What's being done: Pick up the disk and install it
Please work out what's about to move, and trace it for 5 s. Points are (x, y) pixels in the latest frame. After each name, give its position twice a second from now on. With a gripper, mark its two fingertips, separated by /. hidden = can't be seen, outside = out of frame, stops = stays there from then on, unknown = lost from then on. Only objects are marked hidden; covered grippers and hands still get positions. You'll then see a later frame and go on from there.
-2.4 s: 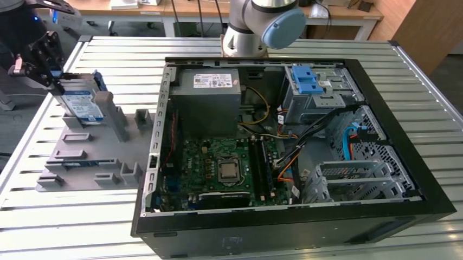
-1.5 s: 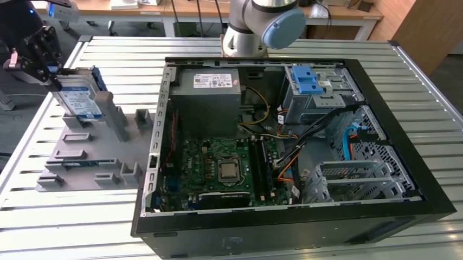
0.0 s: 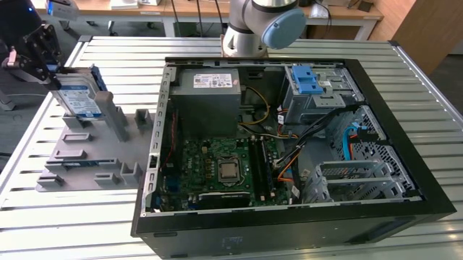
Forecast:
gripper: (62, 83)/(57, 92) (62, 83)/(56, 92) (61, 82)/(56, 91) (61, 81)/(55, 90) (60, 80)/(55, 89) (60, 80)/(55, 89) (60, 80)/(55, 89) (59, 79)/(54, 88) (58, 77)/(53, 86) stops

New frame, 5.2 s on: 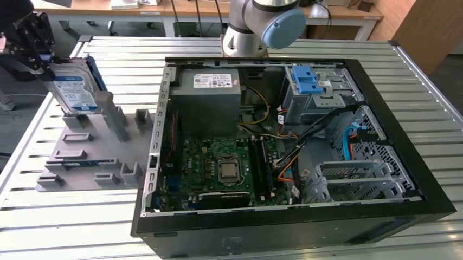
hard disk in blue caddy: (76, 87) (76, 86) (75, 84) (74, 82) (72, 81) (71, 79) (71, 78) (70, 76) (69, 74) (68, 73) (67, 71)
gripper: (56, 74)/(50, 83) (55, 73)/(50, 82) (54, 72)/(49, 81) (53, 70)/(48, 79) (52, 69)/(47, 77) (51, 67)/(45, 76) (50, 65)/(44, 74) (48, 63)/(42, 72) (47, 61)/(41, 70) (46, 59)/(40, 68) (45, 57)/(39, 66)

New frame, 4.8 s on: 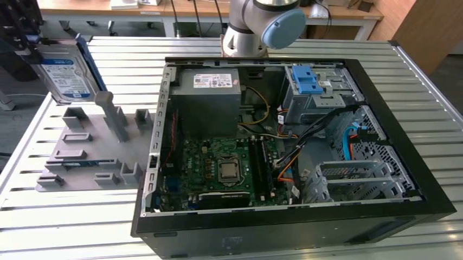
hard disk in blue caddy: (67, 71) (66, 70) (65, 68) (64, 66) (63, 65) (62, 63) (62, 61) (61, 60) (60, 58) (59, 56) (58, 54)
gripper: (45, 58)/(39, 67) (44, 56)/(38, 65) (43, 55)/(37, 64) (42, 53)/(35, 62) (40, 51)/(34, 60) (39, 49)/(33, 58) (38, 47)/(31, 56) (37, 46)/(30, 55) (36, 44)/(29, 53) (35, 42)/(28, 51) (33, 40)/(26, 49)

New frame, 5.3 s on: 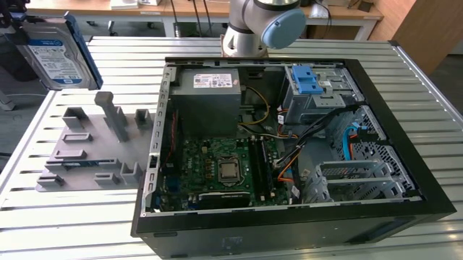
hard disk in blue caddy: (57, 53) (56, 52) (55, 50) (54, 48) (53, 46) (52, 45) (51, 43) (50, 41) (49, 39) (48, 38) (47, 36)
gripper: (33, 39)/(25, 48) (31, 37)/(24, 46) (30, 35)/(23, 44) (29, 33)/(21, 42) (27, 31)/(20, 40) (26, 29)/(18, 38) (25, 27)/(17, 36) (23, 25)/(15, 33) (22, 23)/(14, 31) (20, 21)/(12, 29) (19, 19)/(11, 27)

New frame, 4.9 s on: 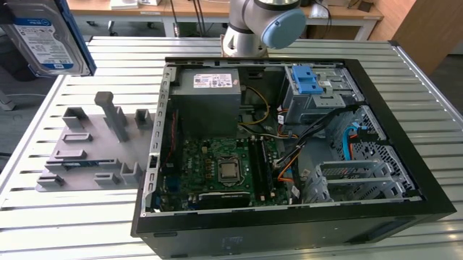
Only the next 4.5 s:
hard disk in blue caddy: (47, 36) (46, 34) (45, 32) (44, 30) (43, 29) (42, 27) (41, 25) (40, 23) (39, 22) (38, 20)
gripper: (19, 19)/(11, 28) (18, 17)/(10, 26) (17, 15)/(8, 24) (15, 13)/(7, 22) (14, 11)/(5, 19) (12, 8)/(3, 16) (10, 5)/(1, 14) (9, 3)/outside (7, 0)/outside outside

